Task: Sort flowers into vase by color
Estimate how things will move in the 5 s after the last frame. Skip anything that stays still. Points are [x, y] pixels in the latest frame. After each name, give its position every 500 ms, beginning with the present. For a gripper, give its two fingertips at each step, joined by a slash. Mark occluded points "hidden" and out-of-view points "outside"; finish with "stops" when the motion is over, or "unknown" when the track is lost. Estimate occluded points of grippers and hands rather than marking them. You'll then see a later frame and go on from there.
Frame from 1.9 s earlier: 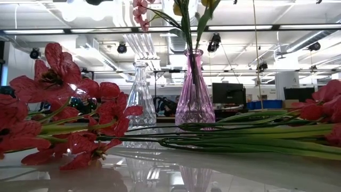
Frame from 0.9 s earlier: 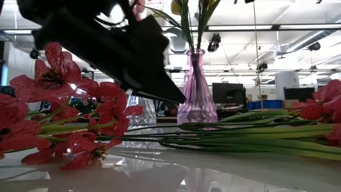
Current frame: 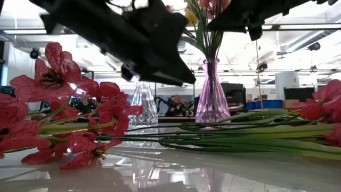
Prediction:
dark red tulip bud: hidden hidden hidden hidden hidden hidden hidden hidden [99, 32] [104, 17] [117, 12]
robot's left gripper: [179, 80]/[189, 78] [138, 54]/[140, 47] [38, 78]/[42, 79] [6, 95]/[18, 98] [24, 107]/[36, 110] [14, 115]/[26, 120] [8, 127]/[13, 130] [69, 99]/[69, 99] [108, 41]/[108, 41] outside outside
robot's right gripper: [208, 24]/[208, 25] [202, 30]/[208, 34] [219, 12]/[225, 22] outside outside outside outside/[274, 4] [272, 17]/[265, 23] [266, 30]/[261, 35] stops

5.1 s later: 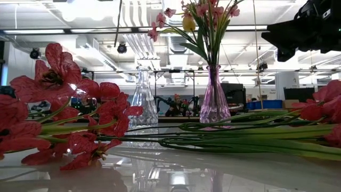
dark red tulip bud: [120, 11] [121, 9] [128, 10] [144, 13] [148, 15] [146, 18] [146, 28] [142, 44] [143, 64] [143, 68] [143, 68]
robot's left gripper: outside outside outside outside outside outside [144, 1]/[144, 1] [139, 8]/[148, 5] outside outside outside
robot's right gripper: [266, 30]/[261, 35] [266, 30]/[261, 36] [262, 43]/[257, 48] [260, 51]/[256, 55] [260, 51]/[256, 55] [260, 51]/[256, 55] [260, 51]/[256, 55] [260, 51]/[256, 55] [259, 40]/[255, 46] [263, 19]/[257, 30] outside

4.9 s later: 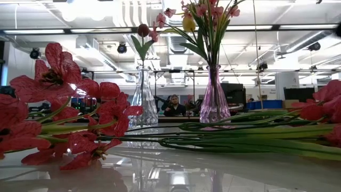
long-stemmed tulip: hidden hidden hidden [296, 109] hidden hidden [197, 16] [180, 16] [157, 18] [149, 23] [142, 18]
robot's left gripper: outside outside outside outside [189, 10]/outside [197, 7]/outside outside outside outside outside outside
robot's right gripper: outside outside outside outside [262, 12]/[262, 12] outside outside outside outside outside outside

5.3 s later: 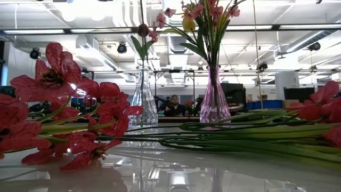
long-stemmed tulip: [143, 24] [143, 32] [143, 39] [144, 46] [144, 49] stops
red blossom spray with long leaves: [269, 130] [269, 130] [269, 130] [269, 130] [269, 130] [271, 131] [270, 120] [236, 60] [43, 17] hidden hidden
robot's left gripper: outside outside [146, 9]/[148, 6] [123, 4]/outside [156, 35]/[153, 29] [184, 100]/[181, 99] [202, 128]/[199, 136] [174, 87]/[174, 88] outside outside outside

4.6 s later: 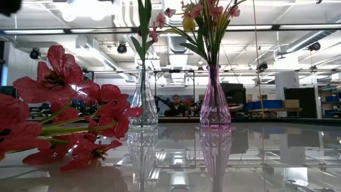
red blossom spray with long leaves: hidden hidden hidden [147, 28] [146, 37] [146, 41] stops
red blossom spray: [62, 116] [62, 116] [62, 116] [62, 116] [62, 116] [62, 116] [62, 116] [62, 116] [60, 97] [57, 66] [85, 44]
robot's left gripper: outside outside outside [140, 7]/[140, 7] [141, 27]/[142, 25] [121, 36]/[122, 30] [67, 7]/outside outside outside outside outside

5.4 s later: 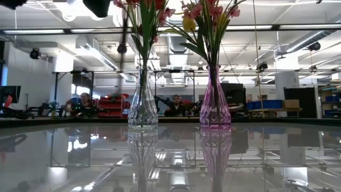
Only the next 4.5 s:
pink glass vase: [215, 99] [215, 99] [215, 99] [215, 99] [215, 99] [215, 99] [215, 99] [219, 98] [229, 98] [232, 98]
red blossom spray: [124, 32] [149, 37] [153, 33] [157, 28] [160, 25] [156, 29] [152, 34] [150, 37] [151, 40] [151, 41]
robot's left gripper: outside outside outside outside [101, 47]/[101, 45] [115, 69]/[117, 68] [129, 79]/[132, 78] [138, 74]/[141, 73] stops
robot's right gripper: outside outside outside outside outside outside outside outside [151, 2]/[151, 2] [151, 5]/[151, 6]

